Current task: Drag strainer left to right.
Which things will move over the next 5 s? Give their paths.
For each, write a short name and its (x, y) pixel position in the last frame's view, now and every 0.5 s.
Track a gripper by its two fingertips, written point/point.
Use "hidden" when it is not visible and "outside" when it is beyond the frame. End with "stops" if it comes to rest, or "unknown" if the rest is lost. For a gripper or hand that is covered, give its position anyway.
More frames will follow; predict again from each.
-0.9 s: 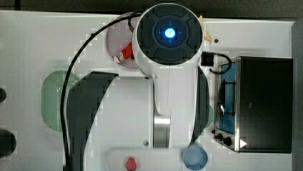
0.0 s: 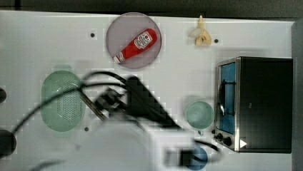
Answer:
green oval strainer: (63, 101) (63, 101) (63, 101) (63, 101) (72, 101) (81, 101) (90, 102) (113, 100) (135, 100) (147, 101) (160, 100)
gripper: (142, 131)/(116, 100) (83, 123)/(73, 99) (56, 129)/(52, 107) (62, 116)/(59, 96) (88, 112)/(88, 93) (92, 108)/(92, 89) (105, 115)/(107, 96) (128, 111)/(130, 92) (148, 111)/(149, 92) (159, 112)/(160, 93) (173, 111)/(174, 92)

